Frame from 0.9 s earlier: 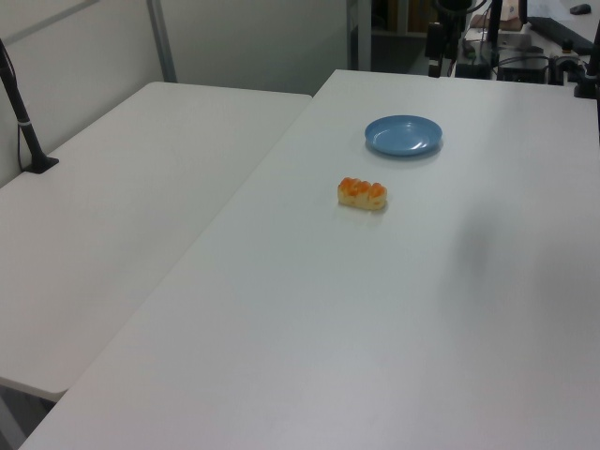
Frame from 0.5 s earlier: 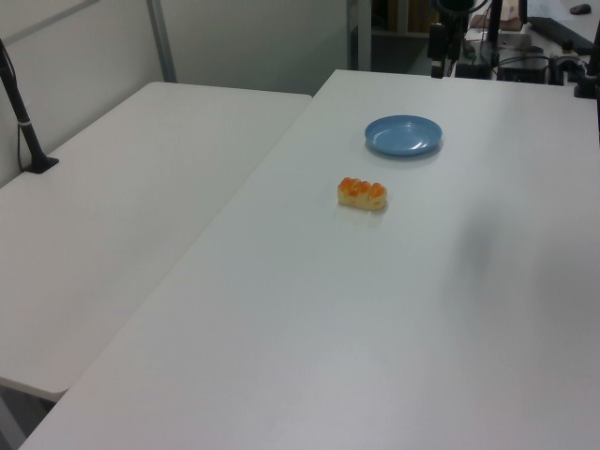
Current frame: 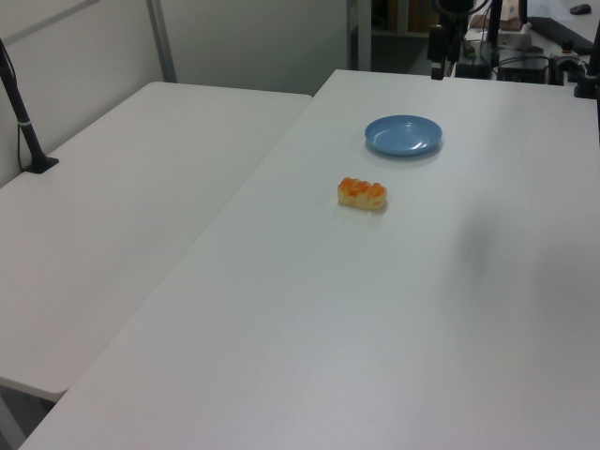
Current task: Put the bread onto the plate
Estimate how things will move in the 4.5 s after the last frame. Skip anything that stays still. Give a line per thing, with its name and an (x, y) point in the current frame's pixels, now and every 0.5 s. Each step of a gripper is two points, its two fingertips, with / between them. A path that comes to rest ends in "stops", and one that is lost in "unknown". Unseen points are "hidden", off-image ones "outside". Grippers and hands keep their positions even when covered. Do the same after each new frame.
golden bread roll: (362, 194) (362, 194) (362, 194) (362, 194) (359, 196) (364, 160) (395, 123) (400, 130) stops
gripper: (452, 62)/(437, 80) (425, 95)/(411, 113) (389, 147)/(376, 167) (371, 179)/(356, 199) (365, 197)/(356, 208) (361, 171)/(357, 177) (396, 123)/(394, 129) (402, 129)/(400, 139) (399, 118)/(392, 139) (394, 96)/(379, 115)

